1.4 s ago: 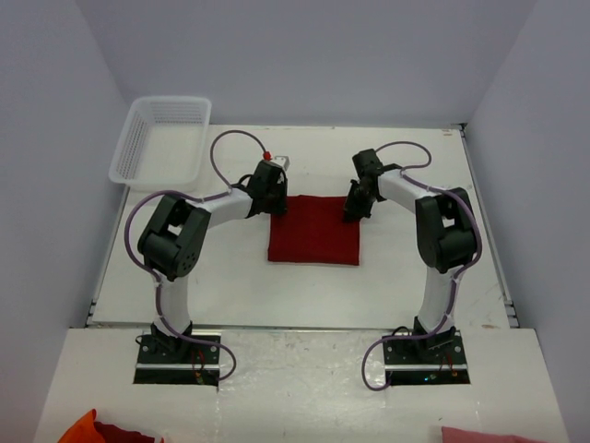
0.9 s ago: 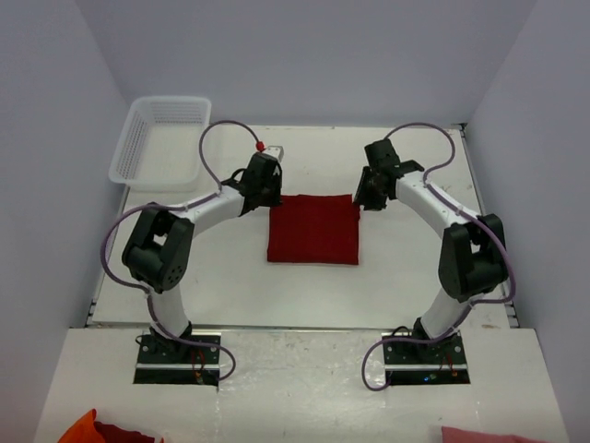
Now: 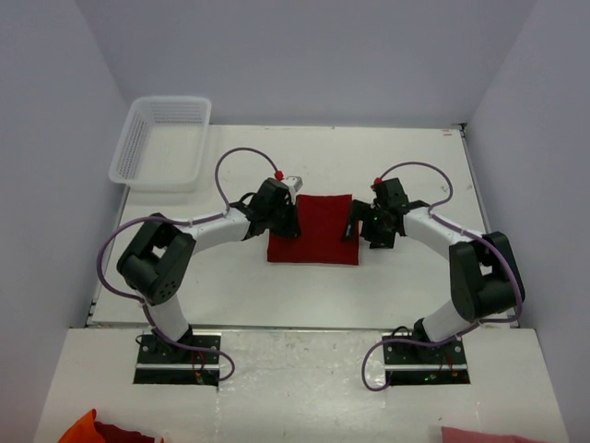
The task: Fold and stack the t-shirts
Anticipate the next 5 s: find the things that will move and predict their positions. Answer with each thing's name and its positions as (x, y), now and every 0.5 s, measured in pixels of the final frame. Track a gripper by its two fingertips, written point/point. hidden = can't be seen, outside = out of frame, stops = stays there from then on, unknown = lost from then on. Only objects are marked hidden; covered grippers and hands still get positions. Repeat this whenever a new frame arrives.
folded dark red t-shirt: (313, 230) (313, 230) (307, 227) (306, 227) (306, 227) (305, 227) (306, 226) (323, 216) (340, 205) (357, 194) (394, 173)
robot's left gripper: (300, 233)/(300, 233) (298, 238)/(298, 238) (290, 233)/(290, 233) (288, 231)/(288, 231) (289, 232)/(289, 232) (292, 236)/(292, 236) (292, 237)/(292, 237) (292, 242)/(292, 242) (306, 242)/(306, 242) (304, 266)/(304, 266) (308, 275)/(308, 275)
robot's right gripper: (343, 238)/(369, 245) (341, 235)/(366, 243) (340, 227)/(364, 237) (337, 225)/(357, 236) (328, 228)/(348, 240) (318, 222)/(336, 235) (326, 228)/(334, 234) (329, 228)/(331, 229) (345, 215)/(348, 215) (381, 189)/(383, 189) (419, 163)/(422, 163)

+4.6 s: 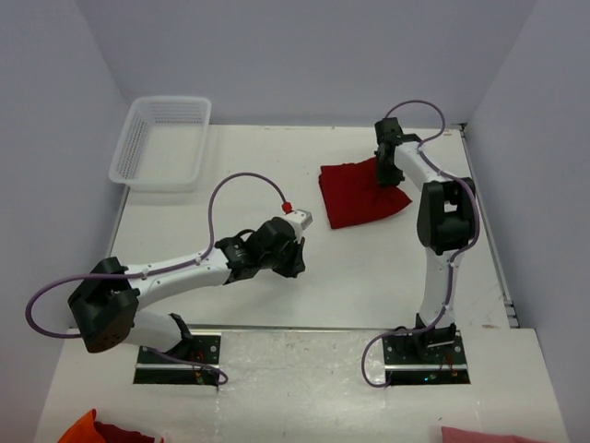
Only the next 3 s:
folded dark red t-shirt: (362, 192) (398, 171) (413, 167) (426, 165) stops
robot's left gripper: (304, 267)/(304, 267) (308, 276)/(308, 276) (308, 281)/(308, 281) (308, 282)/(308, 282) (308, 283)/(308, 283) (299, 273)/(299, 273) (277, 261)/(287, 263)
robot's right gripper: (387, 187)/(390, 187) (422, 160)/(425, 160) (450, 154)/(453, 154) (450, 155)/(453, 155) (442, 142)/(472, 140) (372, 157)/(402, 161) (359, 210)/(388, 209)

